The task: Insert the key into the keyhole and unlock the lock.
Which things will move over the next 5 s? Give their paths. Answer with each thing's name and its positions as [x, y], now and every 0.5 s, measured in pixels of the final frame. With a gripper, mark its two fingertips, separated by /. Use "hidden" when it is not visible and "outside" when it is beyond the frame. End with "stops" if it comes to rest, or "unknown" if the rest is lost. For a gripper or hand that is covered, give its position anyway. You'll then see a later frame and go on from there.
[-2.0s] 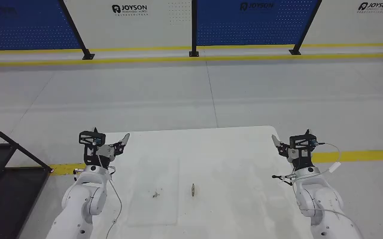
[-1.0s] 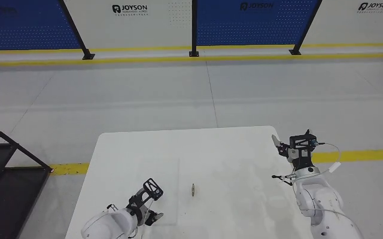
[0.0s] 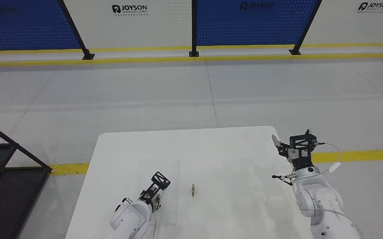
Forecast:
small silver key: hidden hidden hidden hidden hidden [154, 176] [150, 167] stops
robot's left gripper: [149, 190]/[158, 197] [152, 190]/[157, 194] [154, 191]/[154, 191] [156, 189]/[156, 190] [149, 191]/[150, 191] [155, 170]/[155, 170] [147, 165]/[148, 165] stops
robot's right gripper: [267, 133]/[305, 127] [267, 133]/[305, 127] [267, 133]/[305, 127] [267, 133]/[305, 127] [267, 133]/[305, 127] [267, 133]/[305, 127] [227, 167]/[258, 150] [183, 206]/[207, 181] [180, 199]/[202, 179] [186, 189]/[194, 182] [189, 182]/[189, 181]

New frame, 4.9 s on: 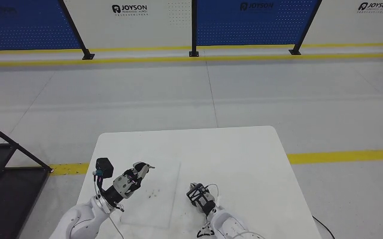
small silver key: [150, 167] [152, 164] [170, 164] [175, 163] [177, 164] [185, 163] [192, 161] [195, 161] stops
brass padlock: [193, 189] [205, 172] [208, 171] [208, 169] [209, 163] [209, 160] [209, 160] [209, 159] stops
robot's left gripper: [147, 165]/[148, 165] [148, 162]/[149, 162] [165, 162]/[165, 162] [170, 161]/[170, 161] [165, 159]/[165, 159] [181, 161]/[181, 162] [186, 160]/[186, 160] [189, 159]/[189, 159] [190, 160]/[190, 160] [192, 160]/[192, 161] [185, 155]/[186, 173]
robot's right gripper: [189, 184]/[189, 184] [199, 166]/[199, 166] [205, 166]/[205, 165] [204, 165]/[204, 164] [210, 153]/[210, 153] [207, 154]/[207, 153] [207, 154]/[207, 153] [207, 154]/[207, 153] [205, 153]/[205, 152] [201, 155]/[201, 154] [206, 152]/[206, 152]

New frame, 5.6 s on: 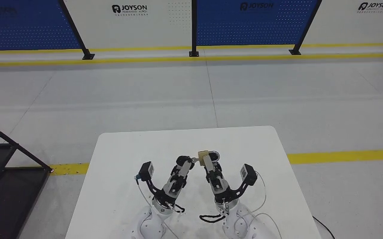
small silver key: [197, 160] [197, 160] [197, 161] [196, 162] [195, 163] [195, 164] [196, 165] [196, 166] [196, 166] [197, 166] [175, 183]
brass padlock: [208, 158] [206, 158] [204, 159] [203, 160] [203, 160] [202, 160] [202, 161] [202, 161] [202, 160] [203, 158] [177, 175]
robot's left gripper: [188, 157]/[189, 163] [190, 159]/[190, 162] [190, 160]/[190, 160] [190, 162]/[191, 162] [190, 164]/[190, 164] [192, 167]/[192, 167] [191, 167]/[192, 168] [192, 169]/[192, 169] [192, 170]/[193, 170] [167, 158]/[193, 182] [131, 160]/[150, 182]
robot's right gripper: [204, 152]/[204, 151] [202, 153]/[202, 152] [200, 154]/[200, 153] [199, 154]/[199, 154] [198, 155]/[198, 154] [197, 155]/[197, 155] [197, 155]/[197, 154] [197, 155]/[197, 154] [197, 154]/[197, 154] [199, 153]/[199, 152] [170, 172]/[170, 171]

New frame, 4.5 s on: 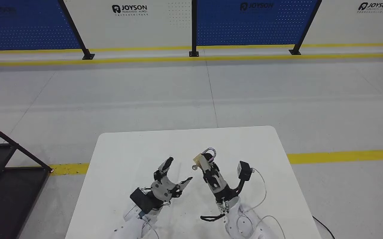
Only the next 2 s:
small silver key: [197, 166] [175, 183] [166, 194] hidden [167, 193]
brass padlock: [203, 158] [177, 175] [165, 186] stops
robot's left gripper: [167, 158]/[193, 182] [131, 160]/[150, 182] [123, 170]/[137, 187] [124, 169]/[138, 184] [124, 169]/[138, 184]
robot's right gripper: [199, 153]/[199, 152] [170, 172]/[170, 171] [159, 184]/[160, 184] [152, 189]/[161, 183] [152, 187]/[175, 170]

